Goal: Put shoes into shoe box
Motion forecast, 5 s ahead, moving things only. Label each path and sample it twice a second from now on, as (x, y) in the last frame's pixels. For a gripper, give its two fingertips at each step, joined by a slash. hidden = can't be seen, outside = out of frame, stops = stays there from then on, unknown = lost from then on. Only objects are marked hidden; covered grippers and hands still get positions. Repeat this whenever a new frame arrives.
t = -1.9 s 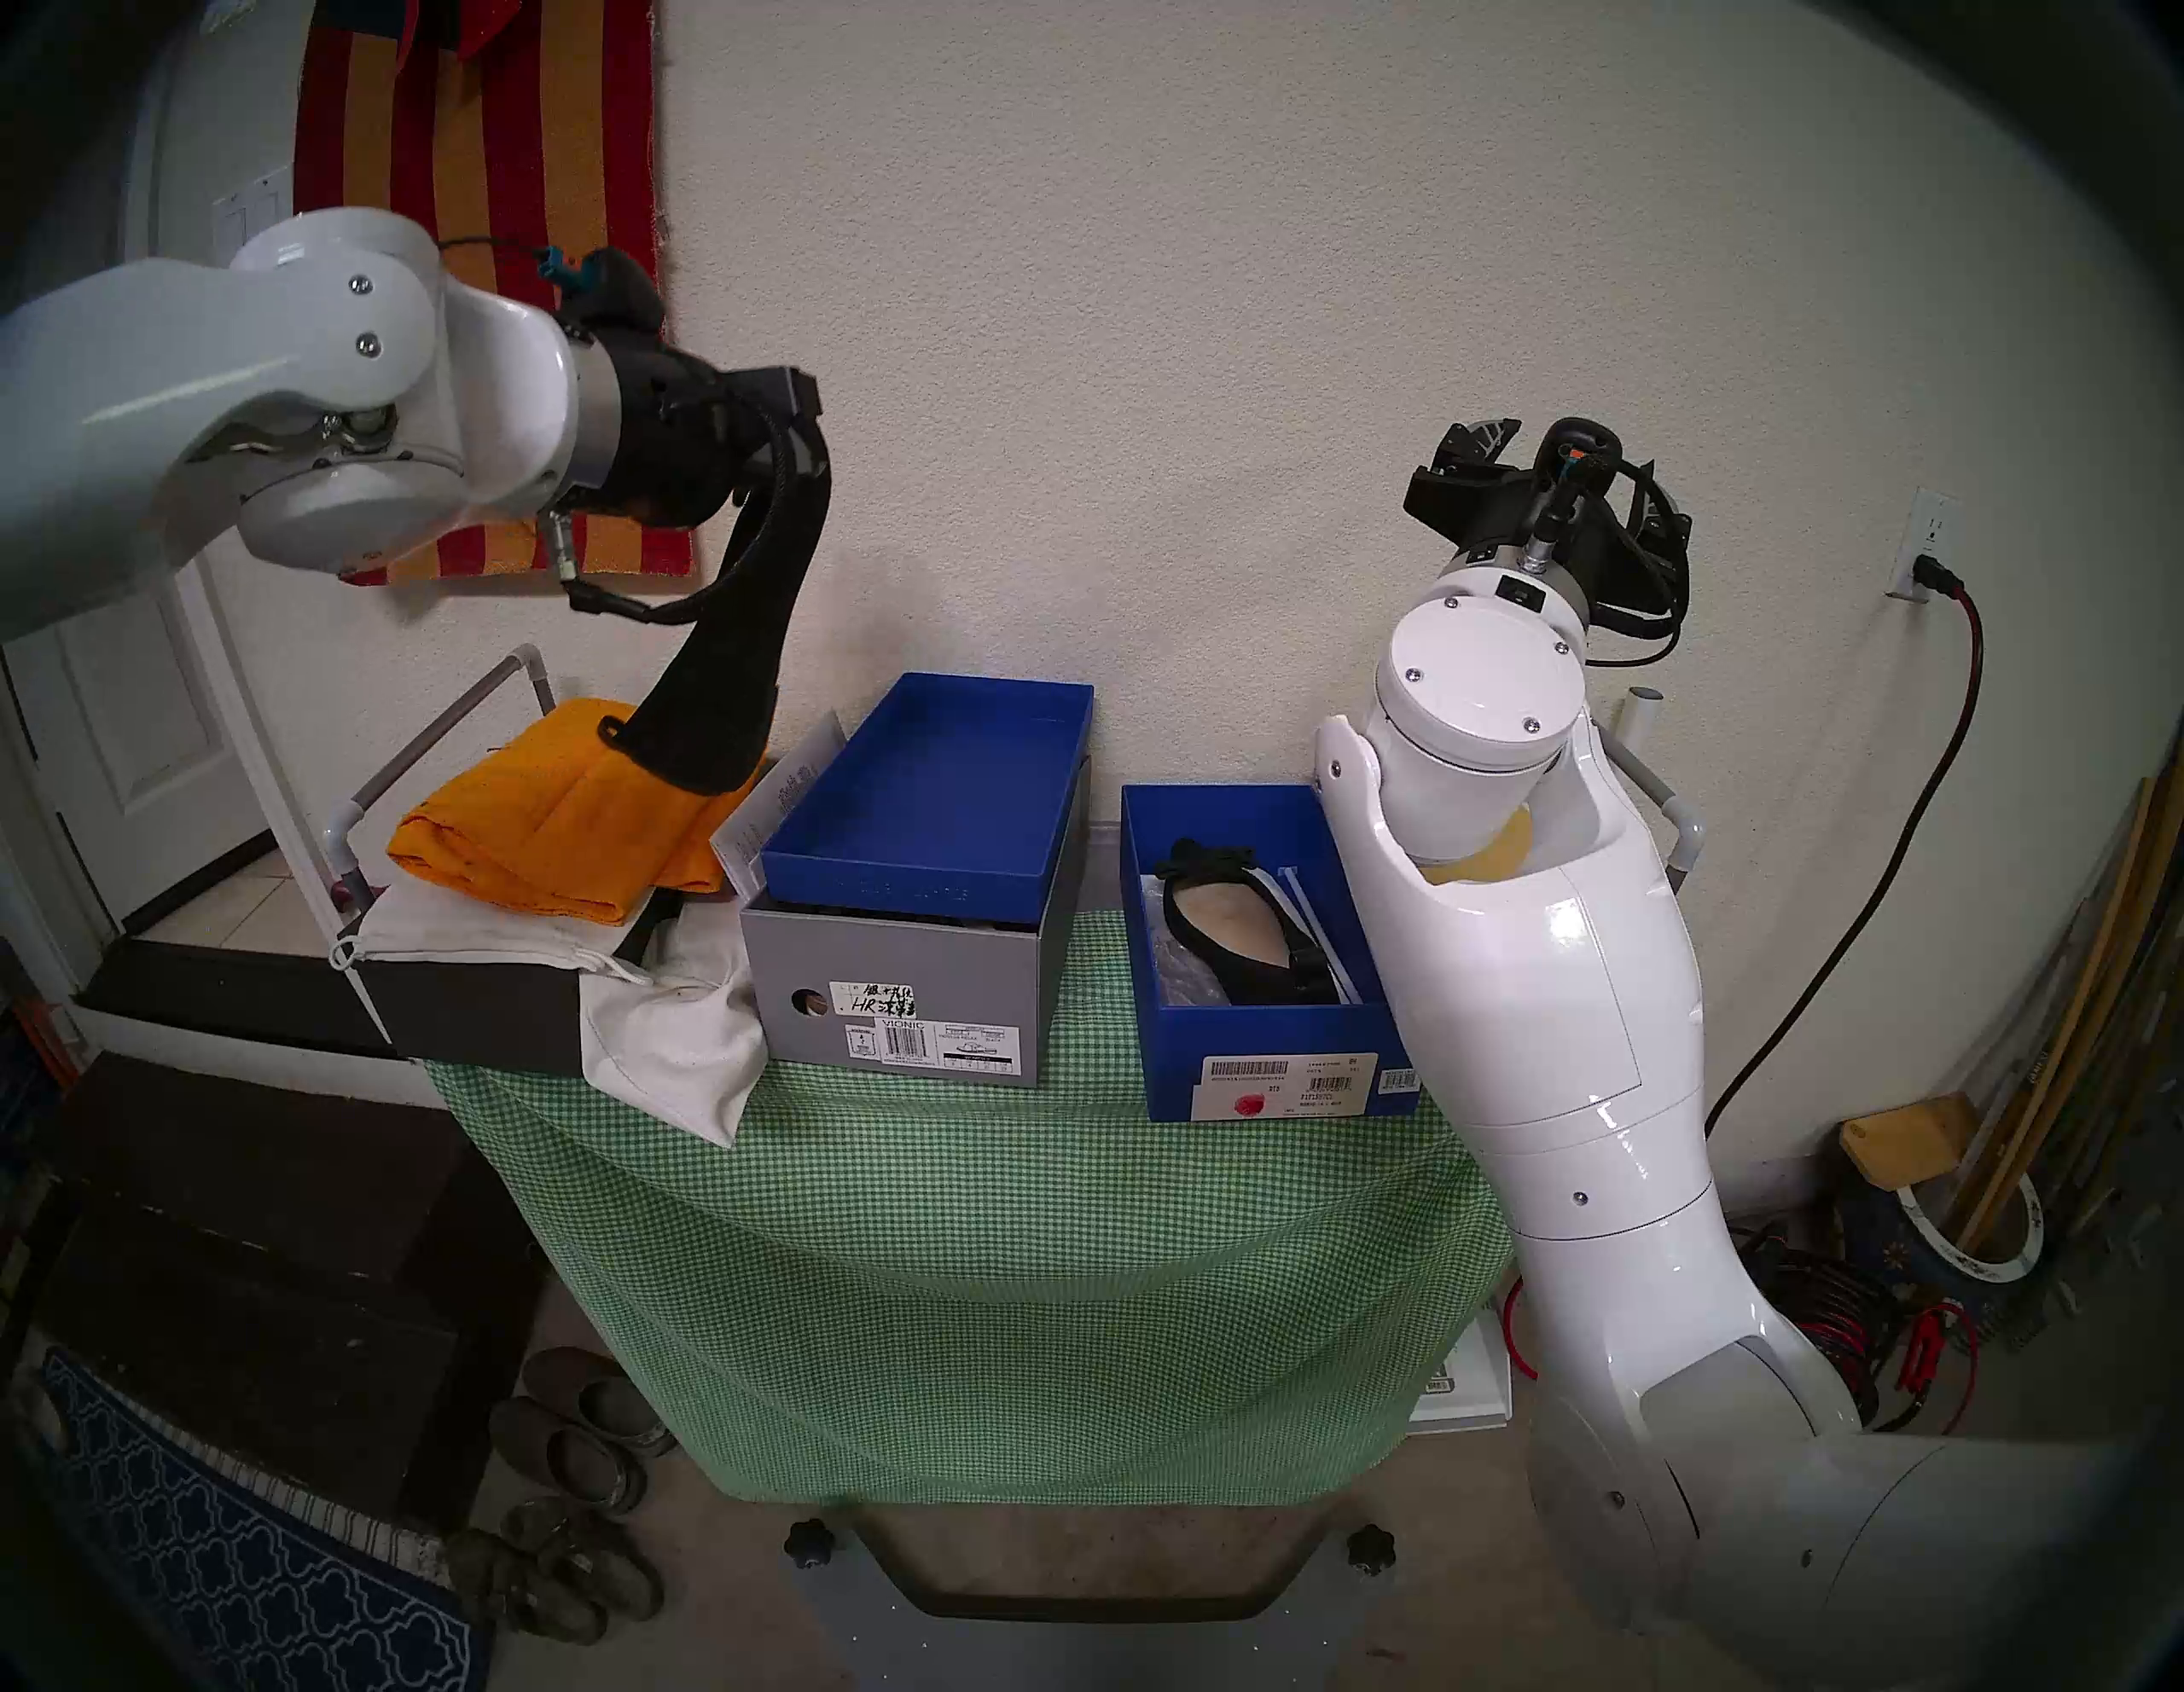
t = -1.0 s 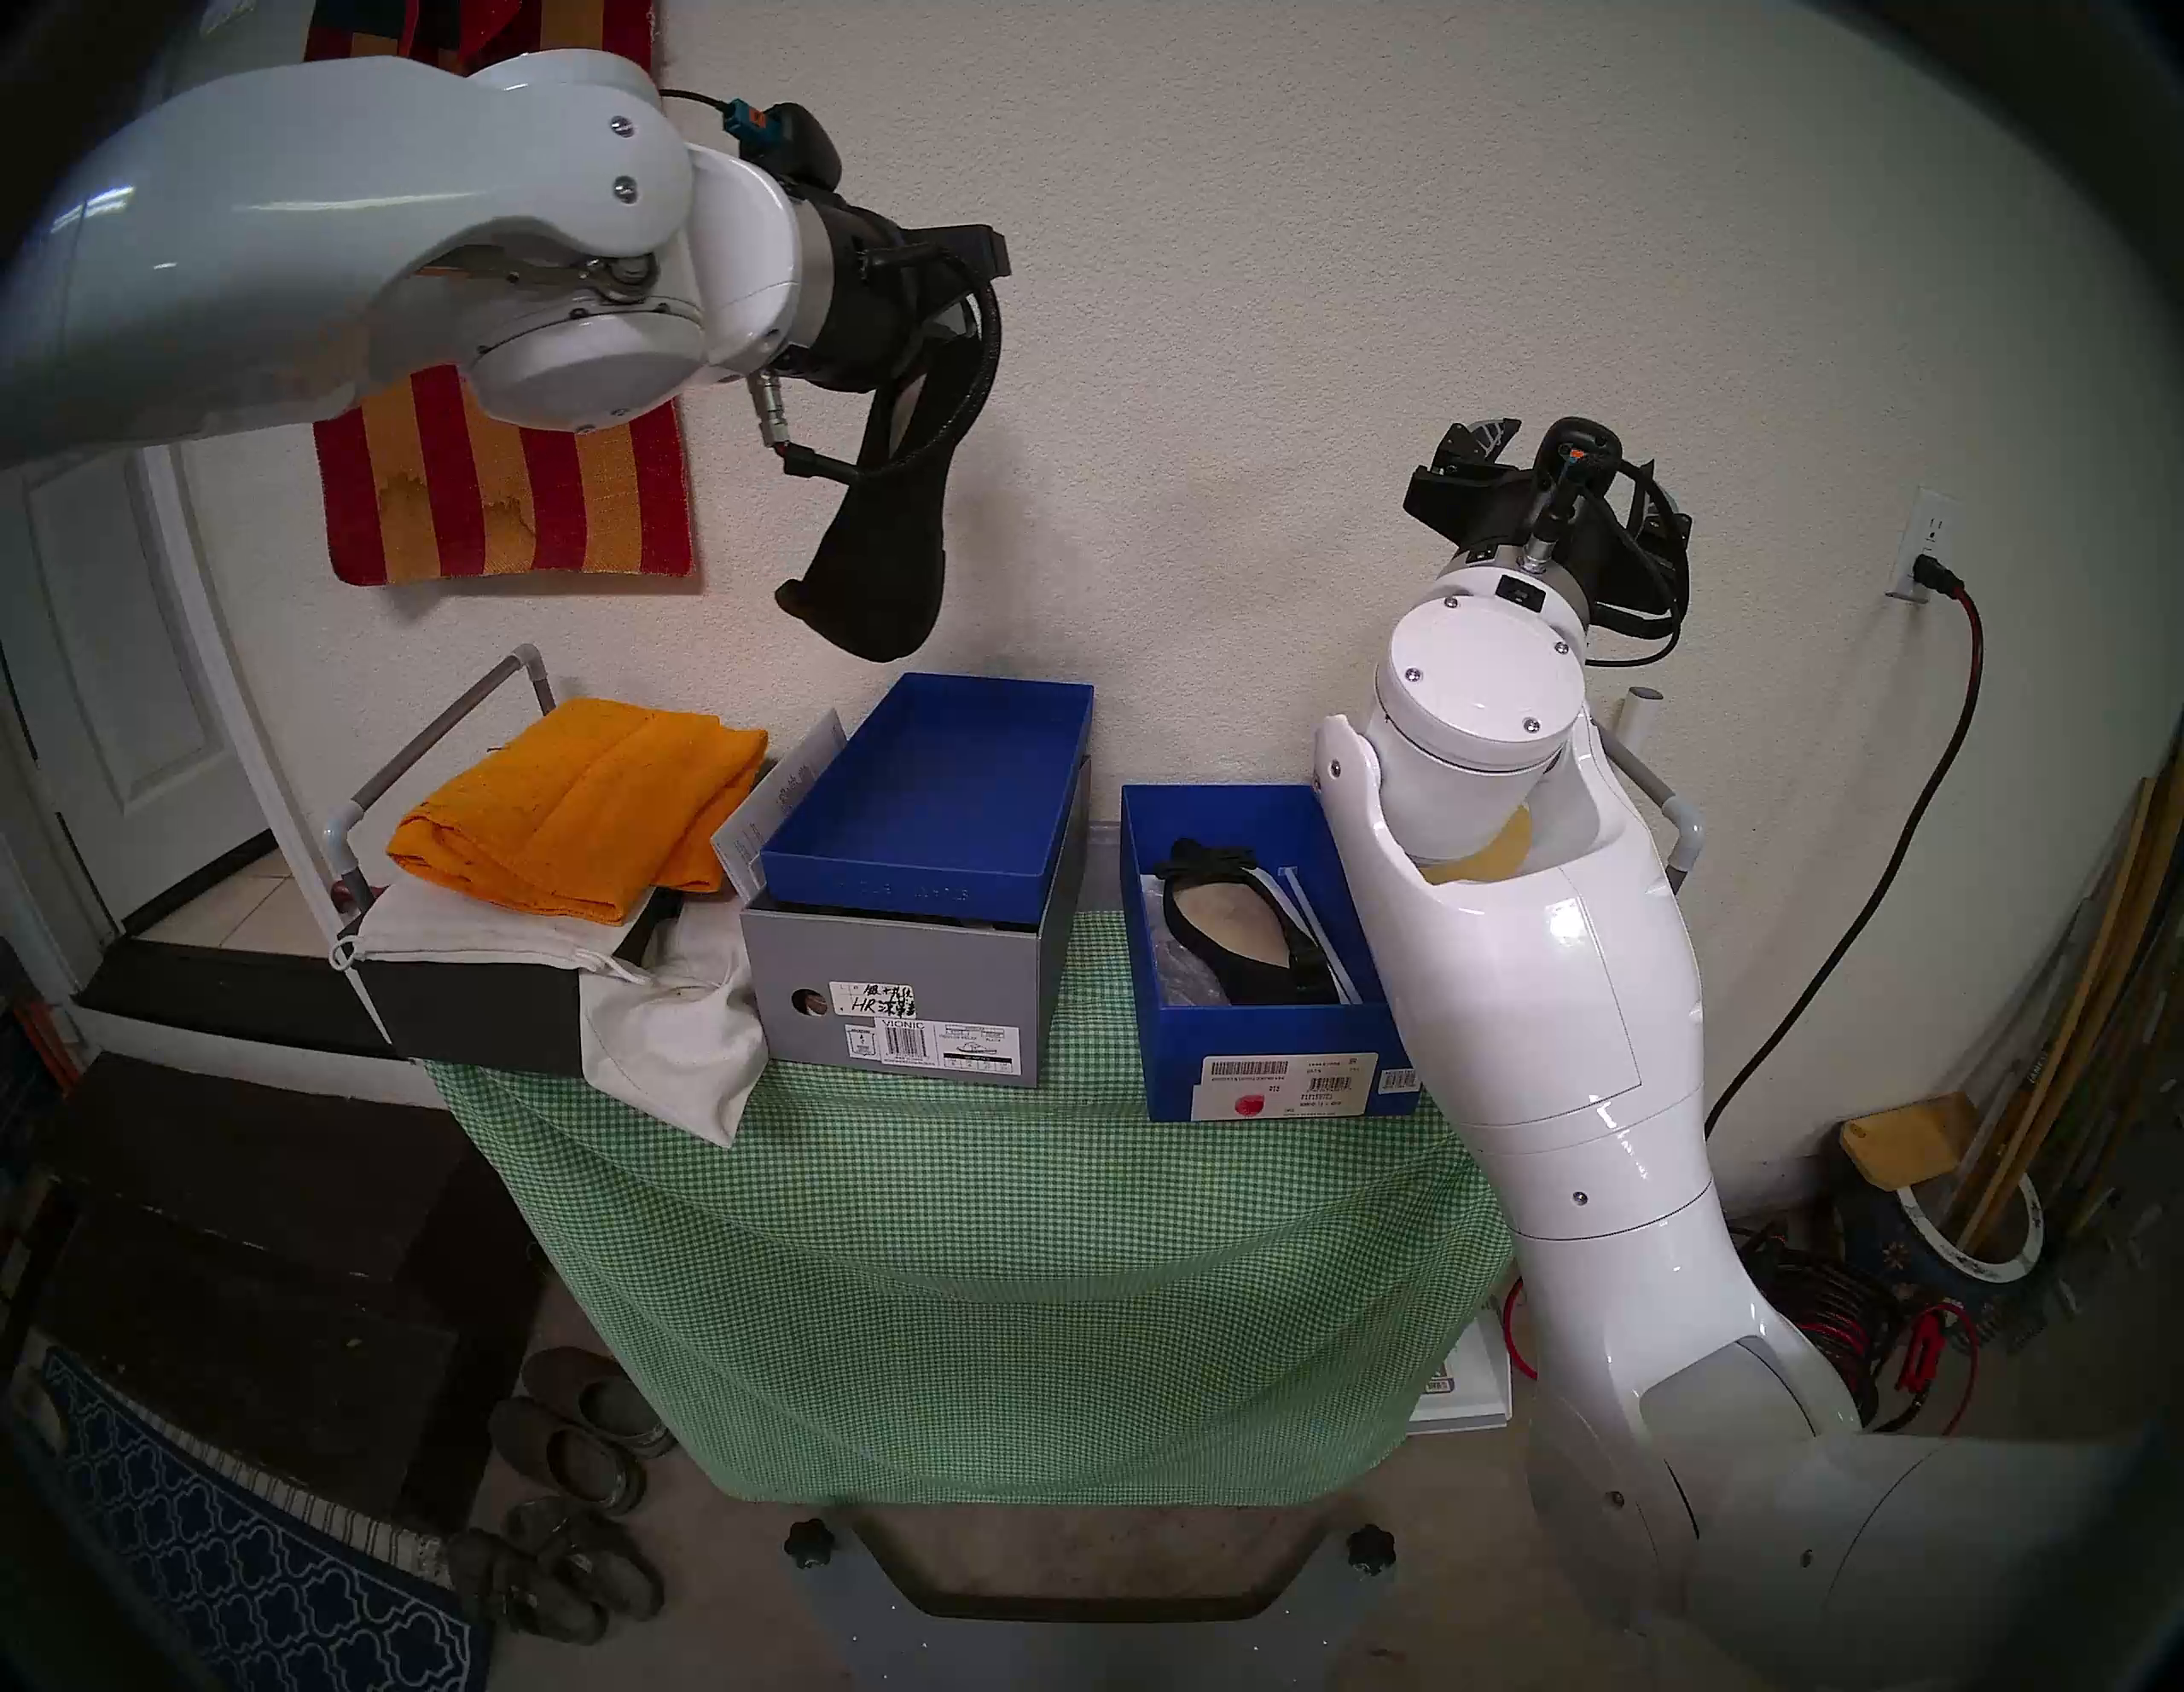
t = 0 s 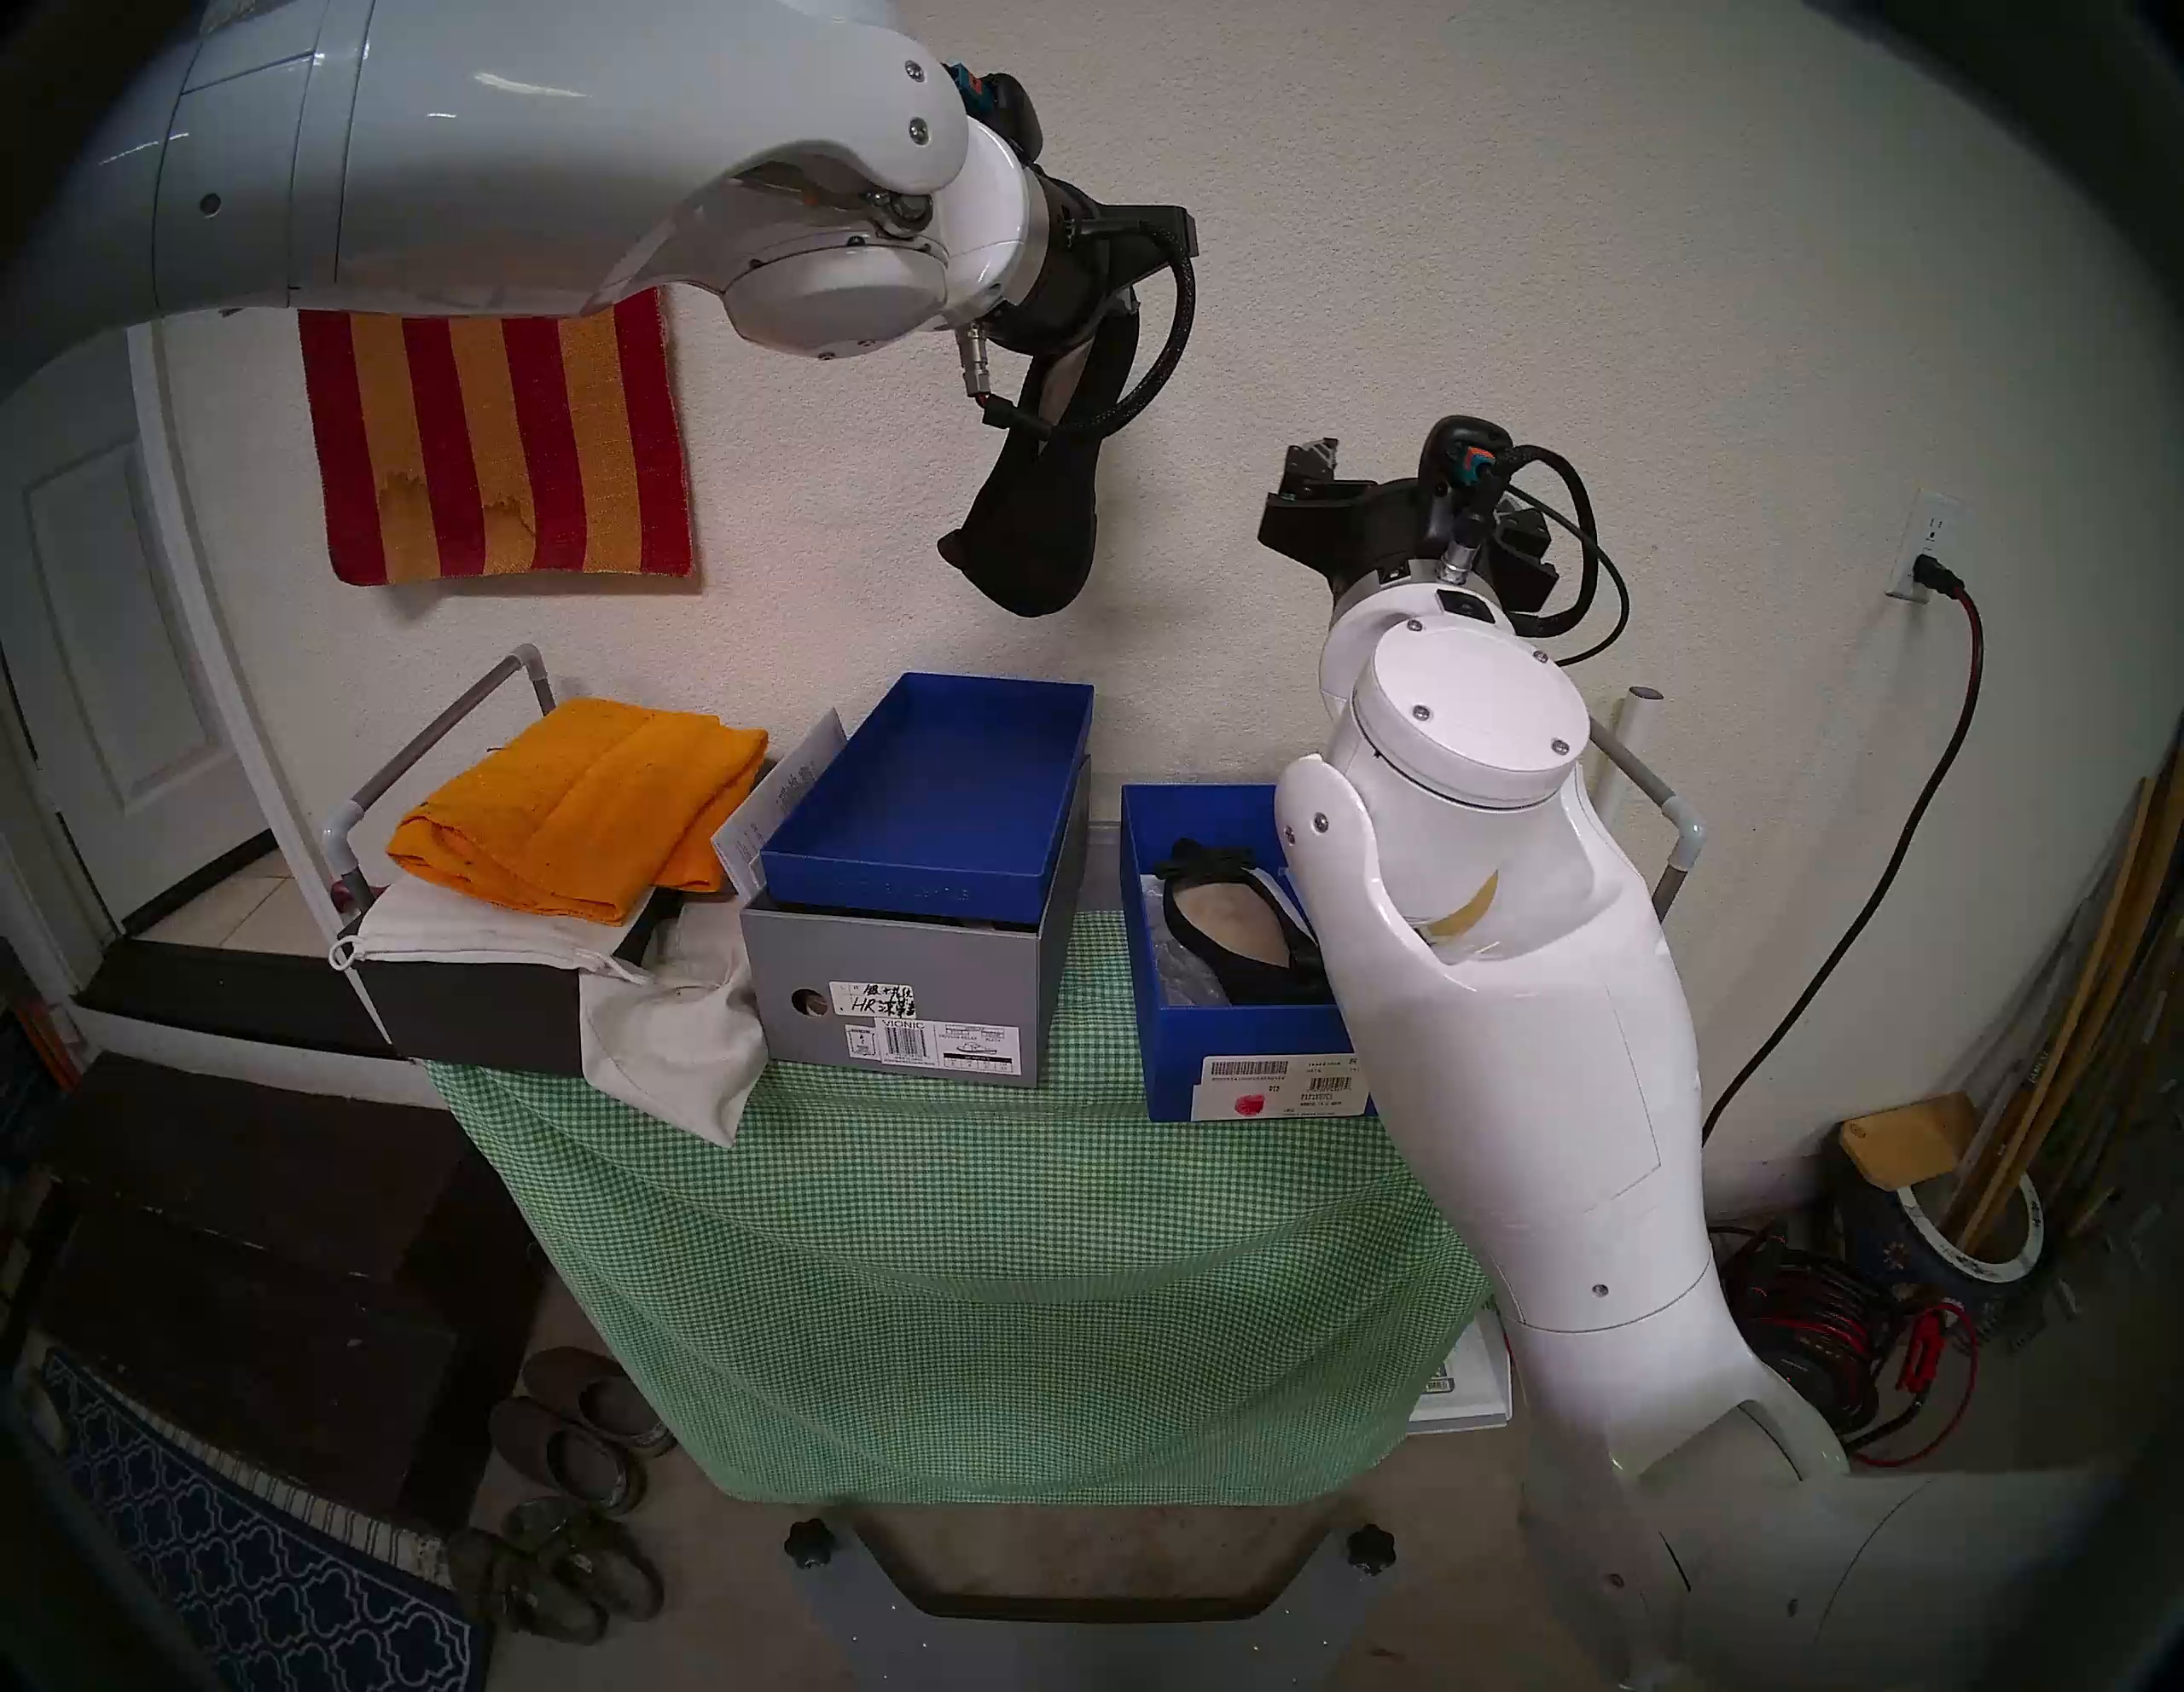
black suede shoe: (1048, 433) (1079, 422) (1114, 428) (1144, 446) (1177, 437) (1190, 433) (1197, 433) (1205, 433) (1256, 462) (1287, 457) (1314, 443)
robot's left gripper: (1129, 304)/(1133, 303) (1160, 294)/(1165, 293) (1206, 292)/(1210, 291) (1219, 331)/(1223, 330) (1252, 328)/(1256, 326) (1225, 292)/(1229, 290) (1215, 290)/(1220, 289) (1221, 302)/(1226, 300) (1197, 425)/(1341, 382) (1170, 446)/(1312, 398) (955, 341)/(1088, 297)
robot's right gripper: (1474, 479)/(1345, 443) (1375, 484)/(1235, 460) (1267, 539)/(1129, 520) (1215, 524)/(1074, 517) (1257, 508)/(1120, 492) (1217, 509)/(1099, 498) (1312, 403)/(1197, 381) (1270, 388)/(1263, 387) (1305, 431)/(1298, 430) (1357, 415)/(1351, 413) (1392, 409)/(1386, 407)

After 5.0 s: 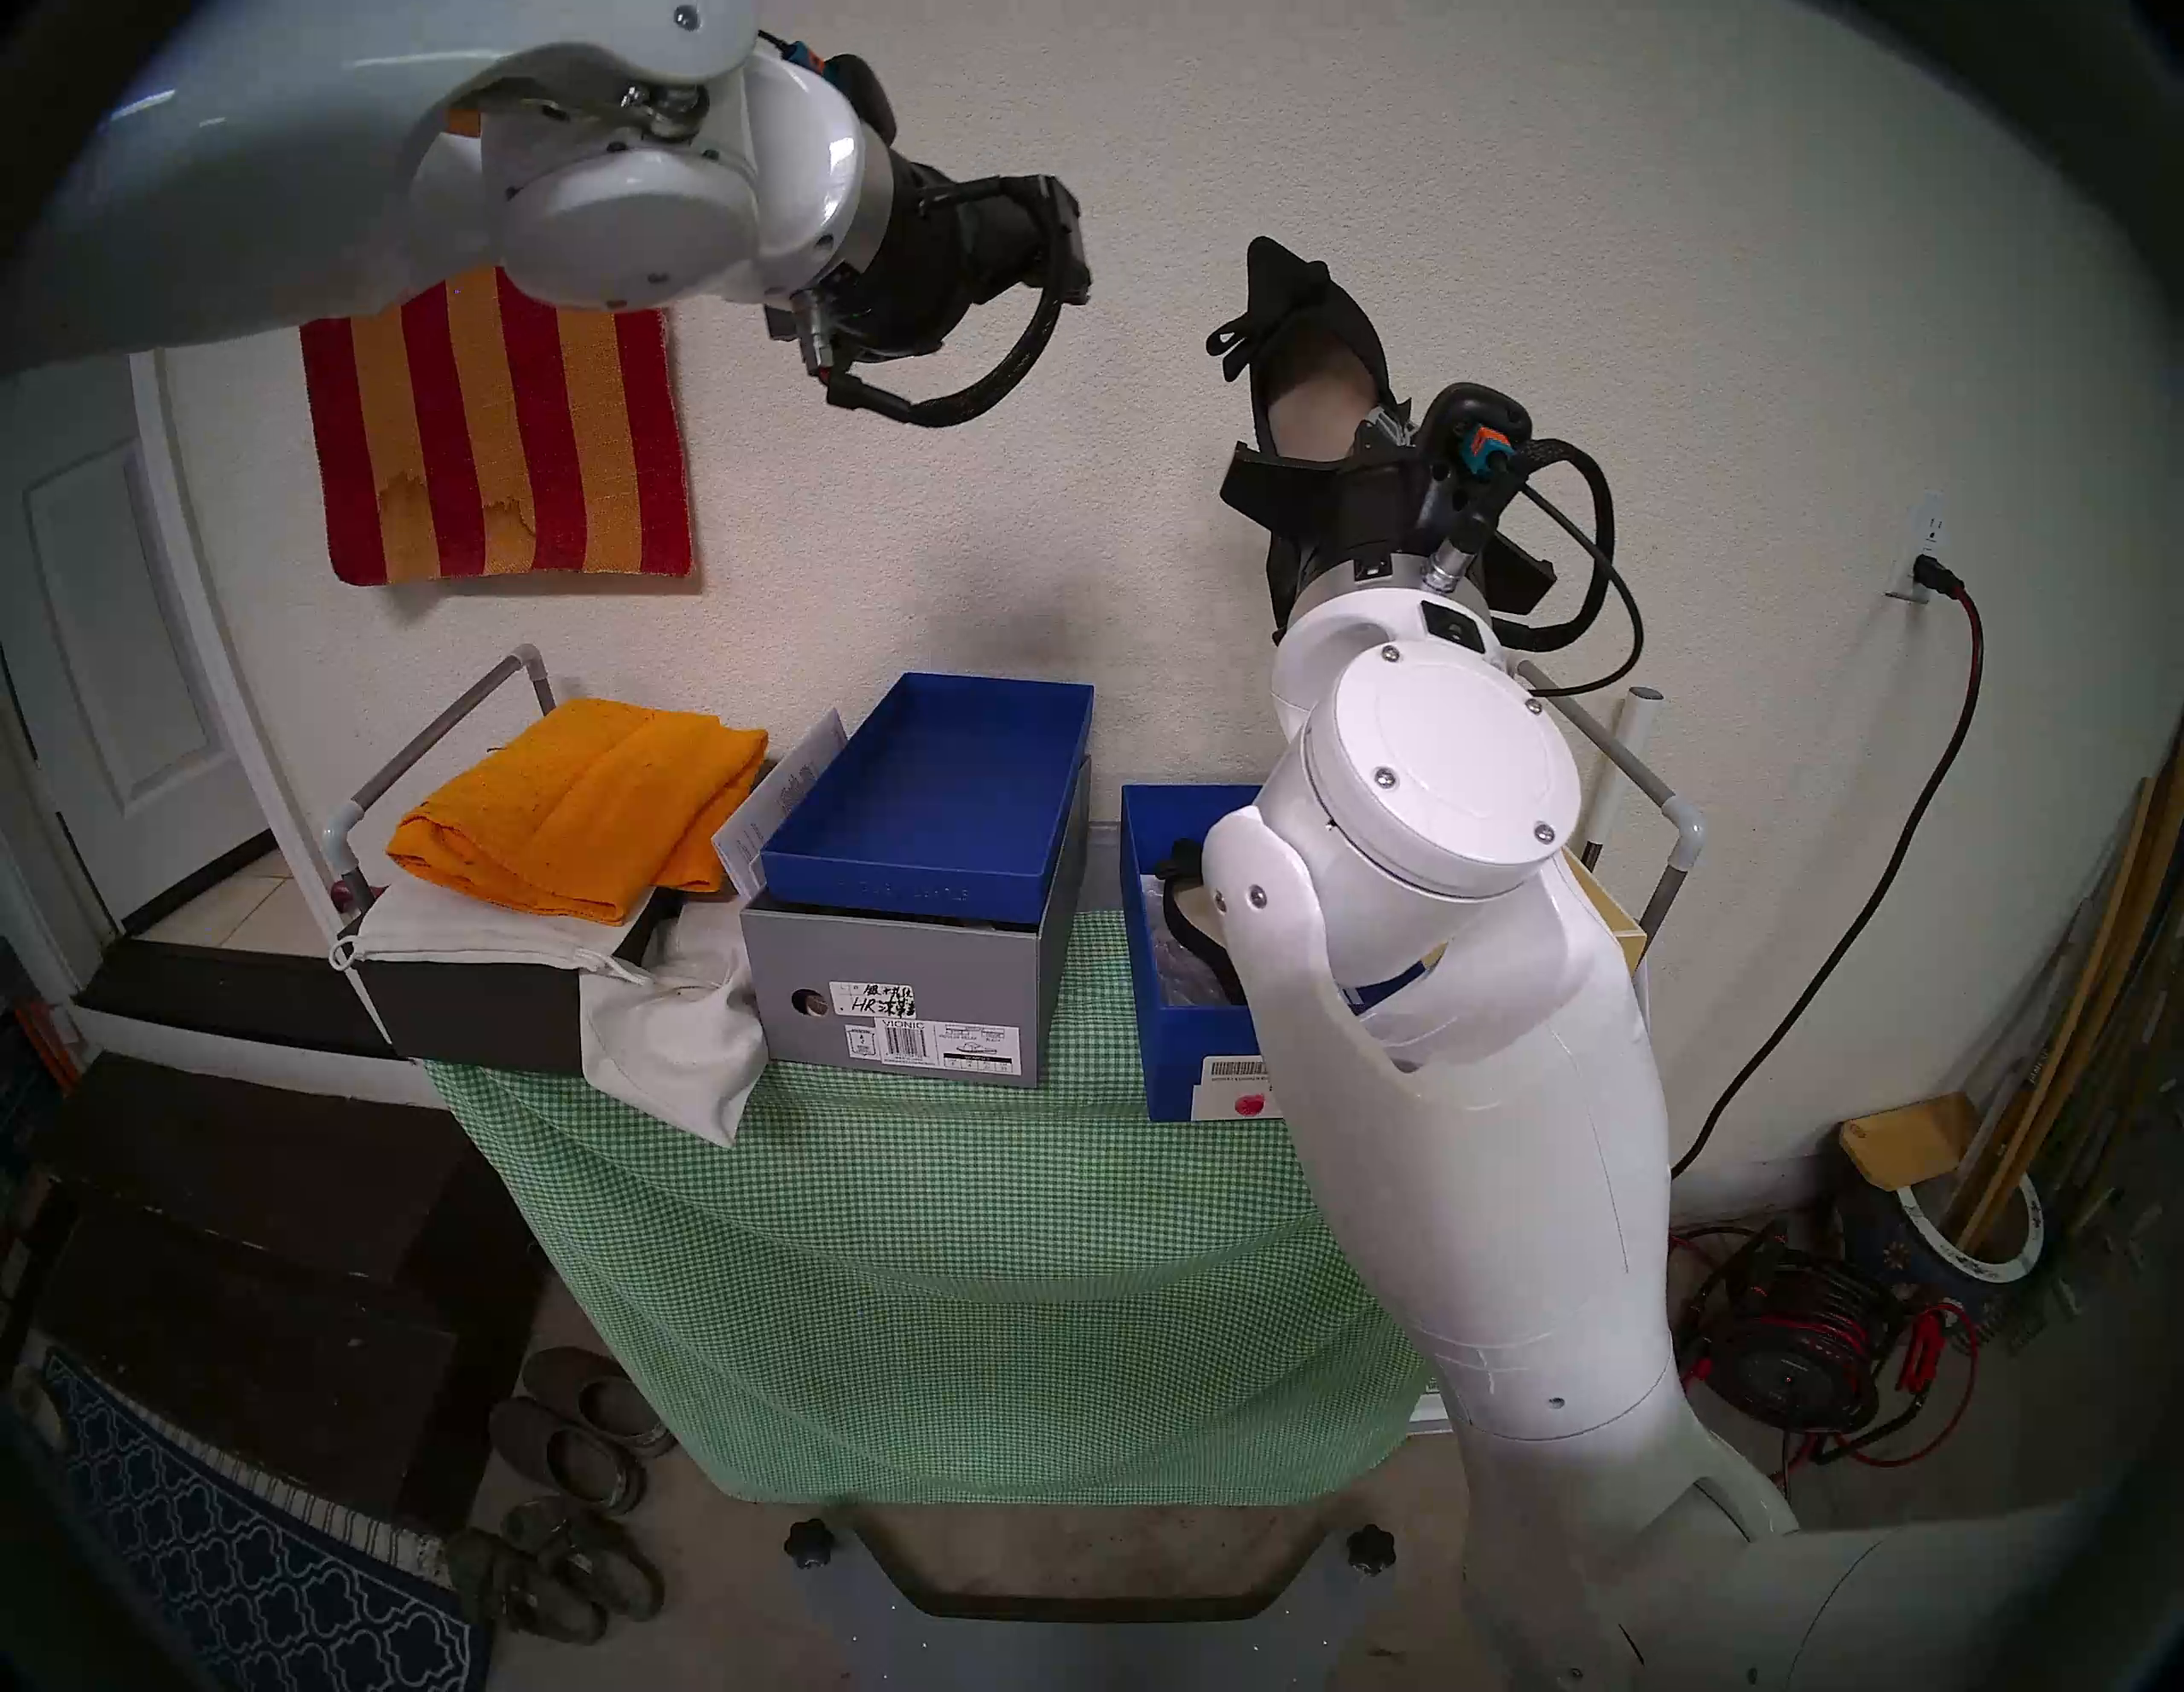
black suede shoe: (1314, 443) (1302, 607) (1290, 771) (1279, 802) (1266, 817) (1254, 827) (1241, 837) (1251, 837) (1267, 835) (1283, 832) (1275, 858)
robot's left gripper: (955, 341)/(1088, 297) (870, 322)/(1006, 290) (867, 301)/(1007, 264) stops
robot's right gripper: (1392, 409)/(1386, 407) (1399, 573)/(1393, 570) (1347, 732)/(1341, 730) (1329, 804)/(1324, 802) (1306, 782)/(1301, 780) (1294, 792)/(1290, 790) (1272, 805)/(1268, 802) (1273, 815)/(1269, 813) (1292, 822)/(1288, 820) (1353, 856)/(1264, 803) (1325, 817)/(1221, 774)

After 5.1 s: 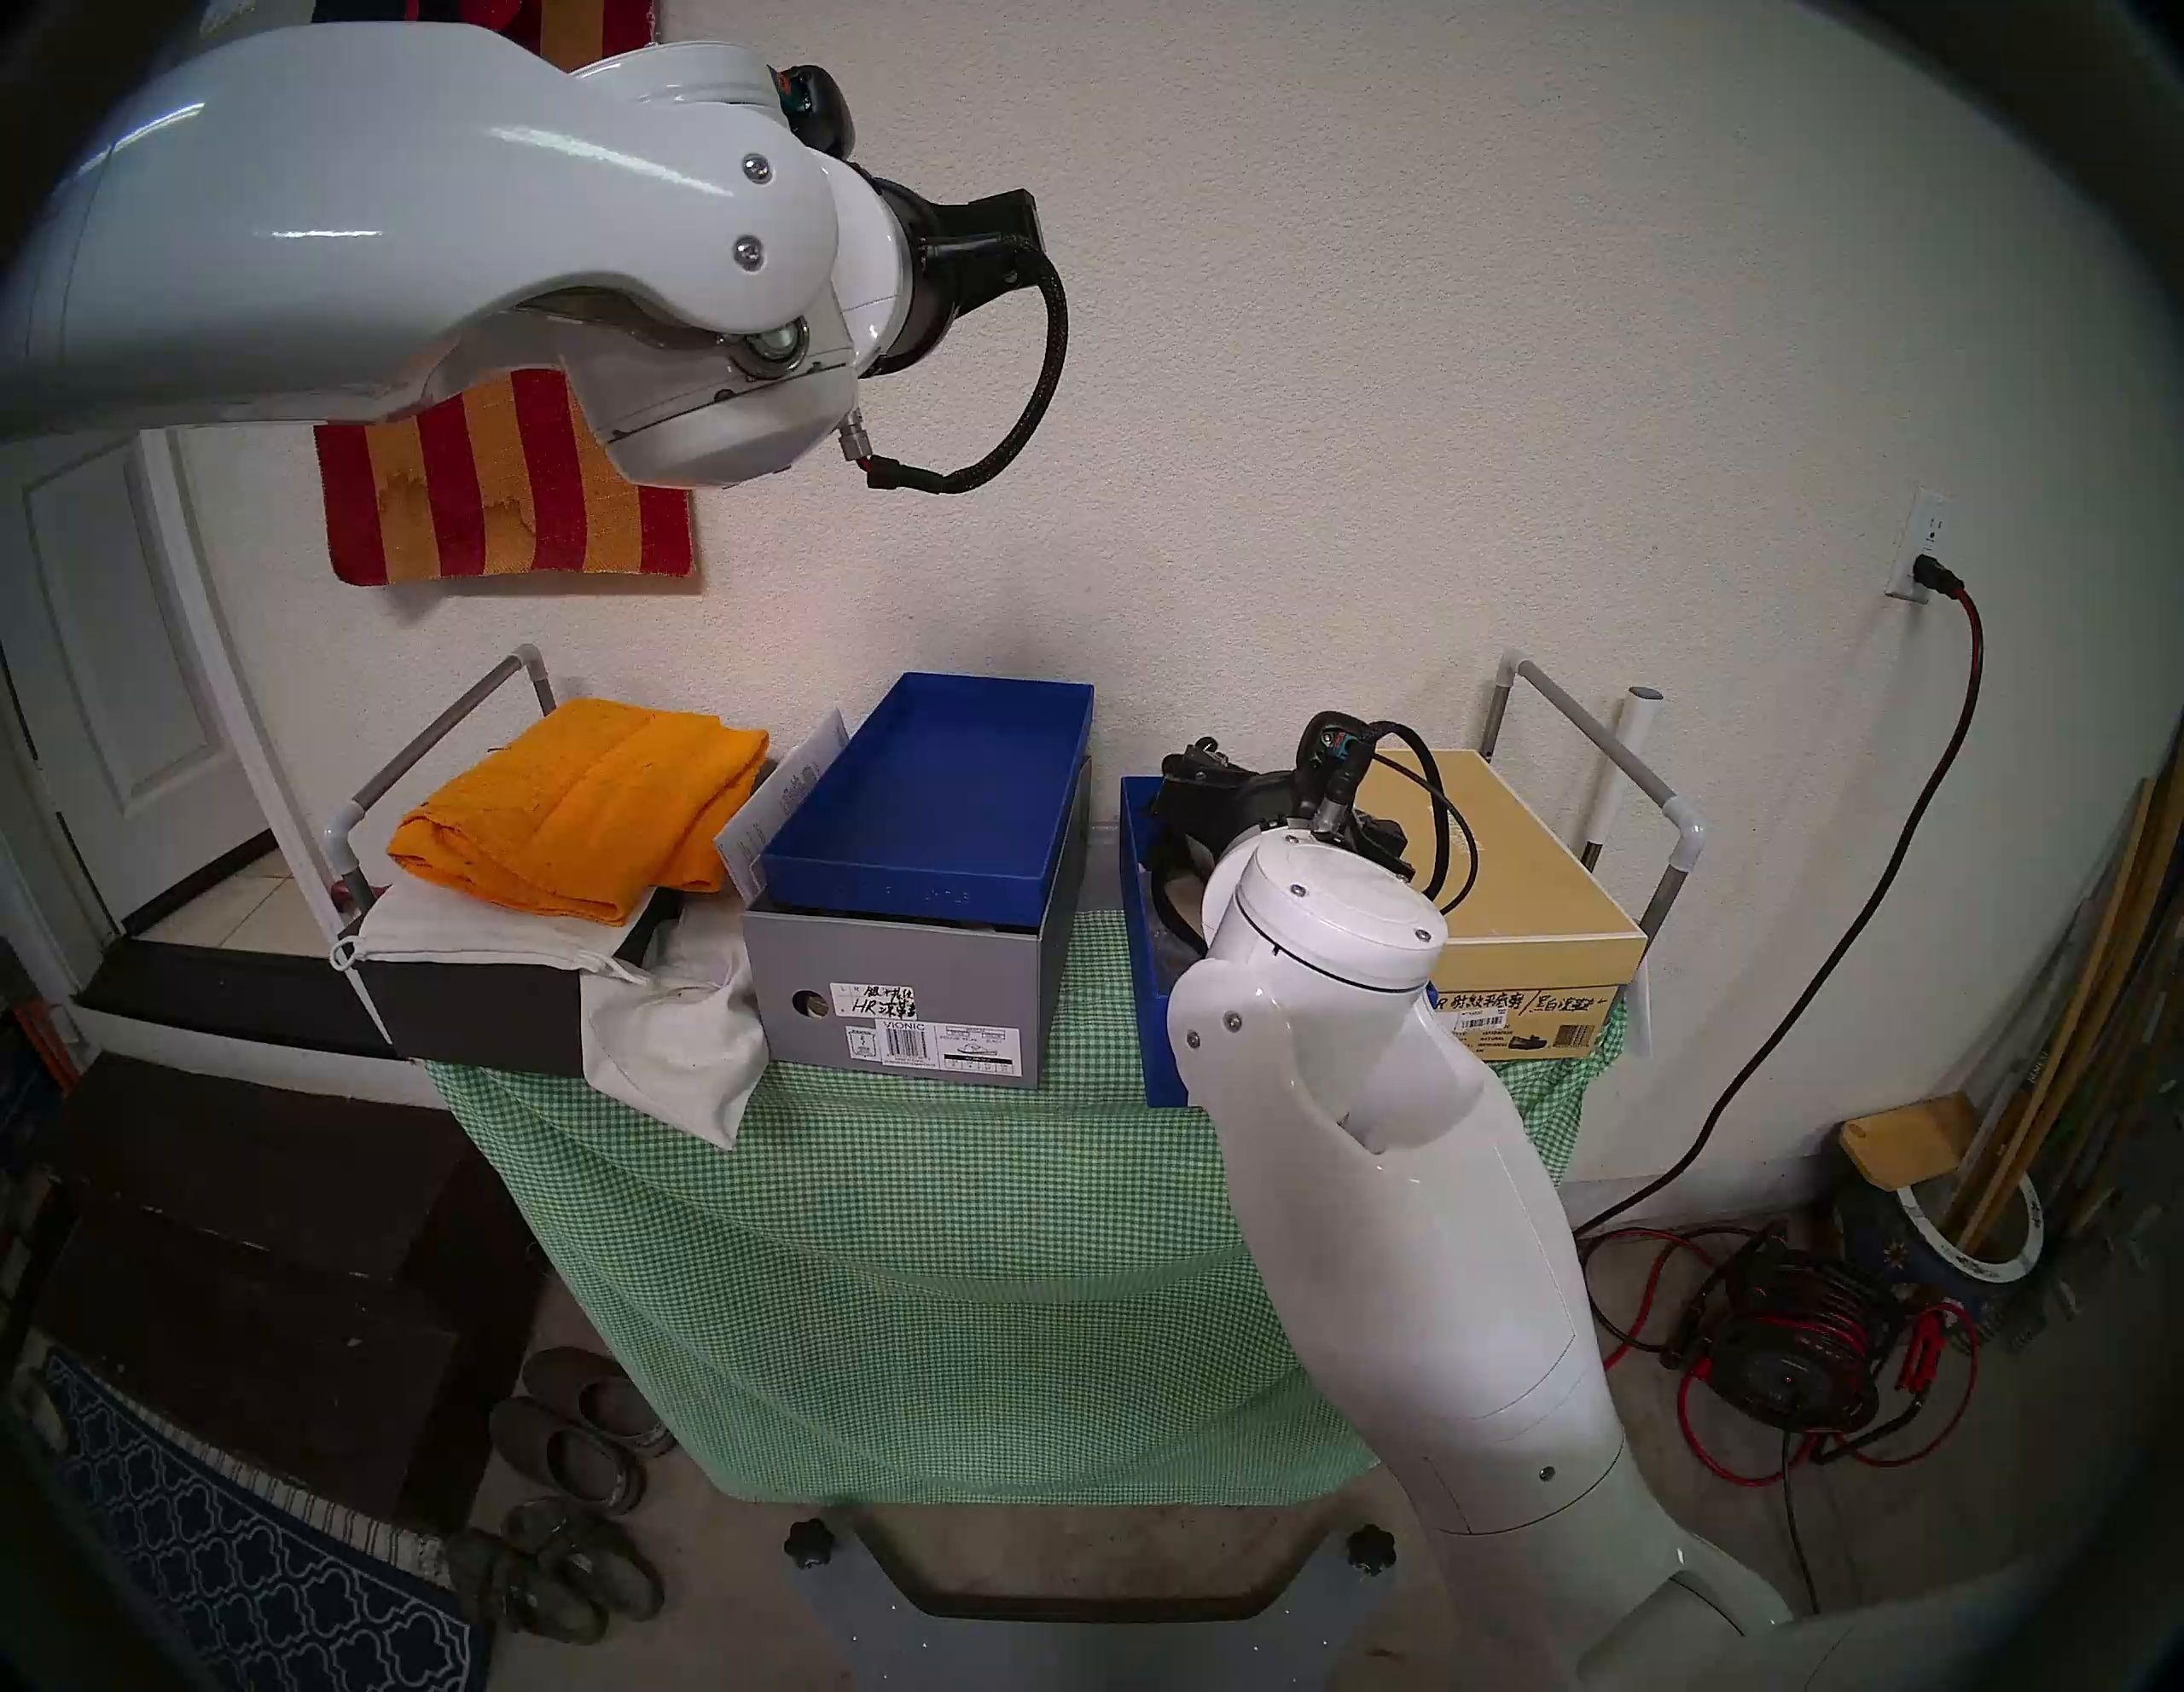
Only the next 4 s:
robot's right gripper: (1324, 808)/(1218, 766) (1384, 789)/(1281, 741) (1363, 765)/(1259, 719) (1388, 660)/(1279, 609) (1362, 574)/(1243, 526) (1588, 372)/(1464, 299) (1689, 327)/(1571, 250) (1706, 351)/(1591, 276) (1722, 352)/(1612, 269)

